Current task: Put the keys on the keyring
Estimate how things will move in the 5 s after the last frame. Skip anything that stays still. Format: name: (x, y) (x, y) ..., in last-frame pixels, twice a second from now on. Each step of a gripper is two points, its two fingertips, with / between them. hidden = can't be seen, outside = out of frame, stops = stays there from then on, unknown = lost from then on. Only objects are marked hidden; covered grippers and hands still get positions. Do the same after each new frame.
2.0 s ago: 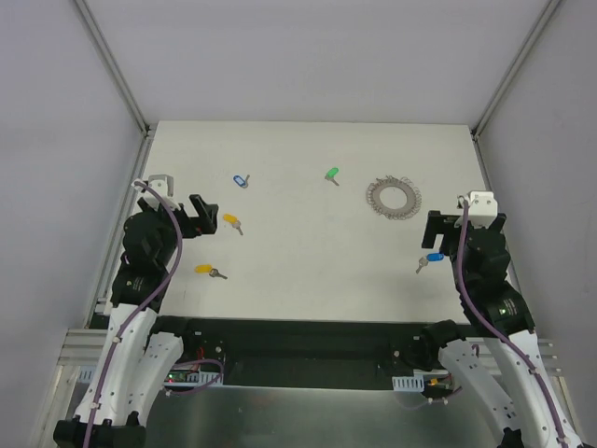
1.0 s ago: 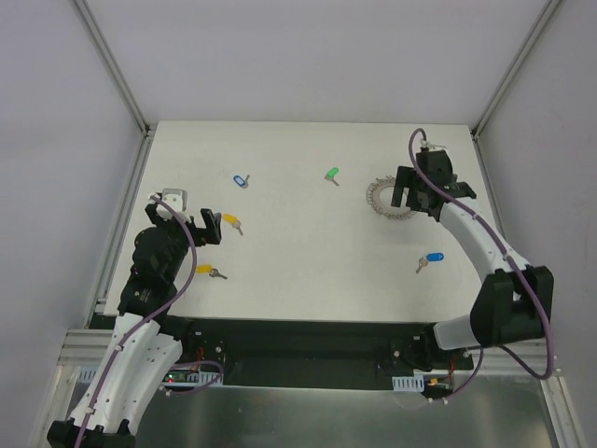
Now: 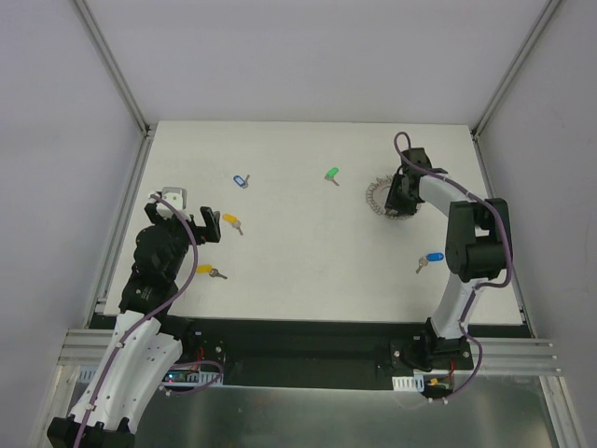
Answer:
metal disc with keyrings: (394, 198) (387, 199) (366, 232) (353, 250) (349, 256) stops
robot's left gripper: (182, 207)/(218, 210) (182, 207)/(218, 210) (182, 207)/(218, 211) (183, 208)/(219, 211) (185, 208)/(221, 212) (185, 208)/(221, 212) (188, 208)/(223, 213) (204, 210)/(237, 219) (265, 227)/(290, 238) (277, 230)/(303, 243) (267, 222)/(295, 235)
robot's right gripper: (389, 210)/(398, 213) (390, 211)/(390, 211) (355, 252)/(355, 252) (335, 236)/(350, 234) (349, 225)/(361, 225) (329, 235)/(338, 231) (323, 240)/(332, 236) (323, 244)/(332, 239) (346, 235)/(357, 232) (337, 263)/(347, 261) (328, 269)/(338, 268)

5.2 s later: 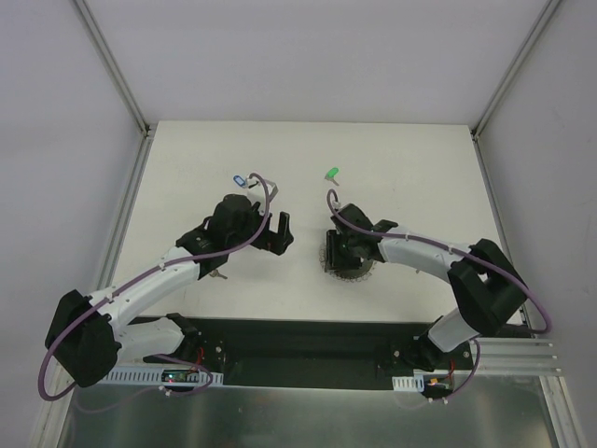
metal disc with keyrings: (349, 256) (347, 255) (347, 255) (347, 255) (347, 255) (347, 254) (348, 253) (343, 233) (328, 237) (313, 248) (311, 248)
robot's left gripper: (266, 223)/(294, 237) (260, 228)/(287, 243) (258, 228)/(286, 244) (261, 232)/(288, 248) (261, 233)/(288, 248) (261, 234)/(288, 249) (261, 234)/(288, 249) (260, 218)/(287, 237) (274, 188)/(294, 224) (303, 202)/(310, 233) (315, 214)/(317, 228)
robot's right gripper: (326, 269)/(335, 269) (312, 262)/(322, 262) (337, 253)/(346, 251) (364, 260)/(375, 259) (364, 243)/(372, 243) (364, 244)/(369, 243) (368, 242)/(369, 242) (353, 225)/(353, 225) (328, 211)/(328, 211) (323, 221)/(323, 221) (319, 223)/(319, 223)

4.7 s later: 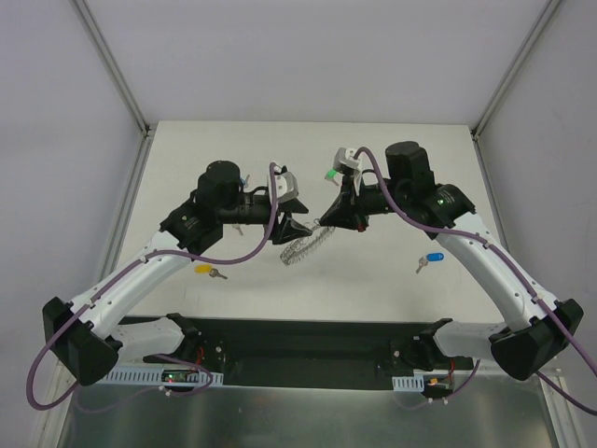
metal disc with keyrings: (308, 245) (314, 250) (318, 252) (315, 244) (282, 244) (262, 242) (273, 242) (286, 244) stops
robot's left gripper: (310, 210)/(314, 230) (317, 218)/(318, 230) (318, 224)/(318, 228) (313, 225)/(314, 226) (289, 227)/(289, 228) (275, 241)/(276, 242) (299, 240)/(300, 241) (310, 242)/(316, 245) (283, 206)/(301, 214) (241, 222)/(263, 229) (241, 221)/(263, 229)
robot's right gripper: (320, 222)/(320, 221) (318, 223)/(318, 223) (317, 226)/(317, 225) (315, 227)/(315, 227) (321, 231)/(323, 226) (329, 237)/(334, 231) (340, 238)/(348, 230) (344, 244)/(356, 233) (337, 245)/(348, 236) (319, 246)/(325, 241) (315, 250)/(320, 245)

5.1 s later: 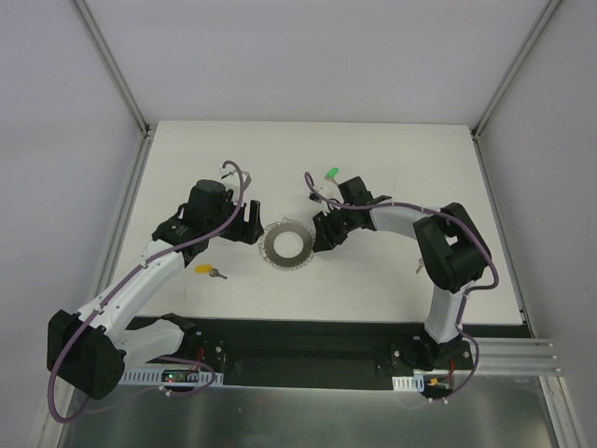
metal disc with keyrings: (288, 245) (288, 245) (293, 242) (311, 221) (335, 200) (332, 209) (323, 211) (313, 214) (314, 214) (302, 230) (292, 238)
robot's left gripper: (241, 221)/(264, 229) (242, 221)/(264, 229) (249, 218)/(270, 227) (266, 180)/(284, 196) (295, 168)/(305, 190) (309, 172)/(312, 196) (313, 182)/(313, 195) (313, 186)/(314, 192) (312, 188)/(312, 189) (303, 207)/(303, 208) (290, 221)/(290, 222)
robot's right gripper: (314, 249)/(319, 245) (314, 248)/(315, 247) (316, 240)/(316, 240) (323, 205)/(323, 205) (332, 176)/(332, 175) (328, 181)/(328, 180) (321, 186)/(321, 186) (316, 188)/(316, 188) (313, 189)/(313, 189) (323, 195)/(332, 172) (341, 184)/(366, 169)

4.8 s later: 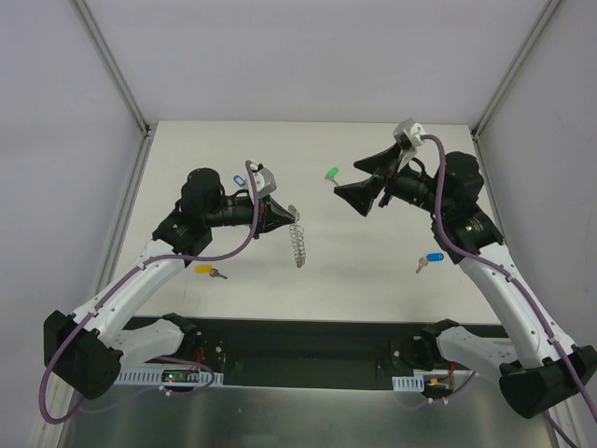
metal disc with keyrings: (297, 236) (287, 240) (289, 244) (289, 244) (286, 242) (287, 245) (288, 241) (288, 241) (285, 242) stops
key with solid blue tag: (429, 261) (429, 261) (429, 261) (429, 261) (404, 258) (386, 257) stops
robot's left gripper: (295, 216)/(296, 217) (286, 224)/(286, 225) (287, 227)/(287, 228) (285, 225)/(286, 226) stops
robot's right gripper: (335, 187)/(355, 164) (356, 204)/(386, 198) (414, 256)/(433, 266) (418, 262)/(432, 270) (398, 257)/(398, 257) (367, 250)/(367, 250) (389, 251)/(398, 254) (386, 250)/(392, 255) (385, 254)/(388, 256) stops

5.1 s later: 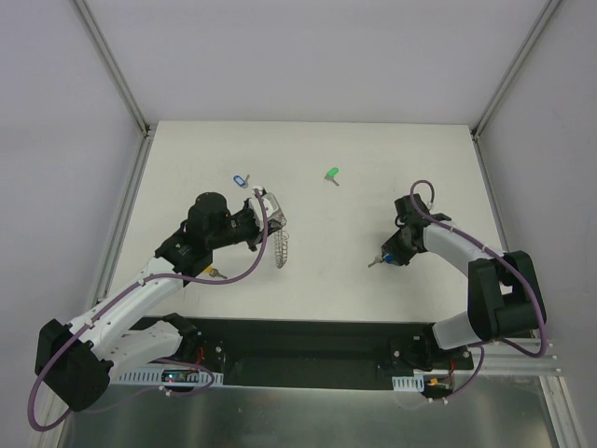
key with solid blue tag: (383, 259) (379, 254) (375, 250) (375, 250) (375, 250) (375, 250) (375, 250) (376, 250) (376, 246) (375, 242) hidden
robot's right gripper: (385, 255)/(390, 260) (384, 256)/(389, 260) (373, 242)/(378, 244) (372, 242)/(379, 243) (369, 242)/(374, 243) (371, 244)/(375, 245) (371, 245)/(375, 245) (373, 244)/(375, 245) (373, 246)/(375, 246) (372, 245)/(372, 245) (347, 244)/(347, 244)

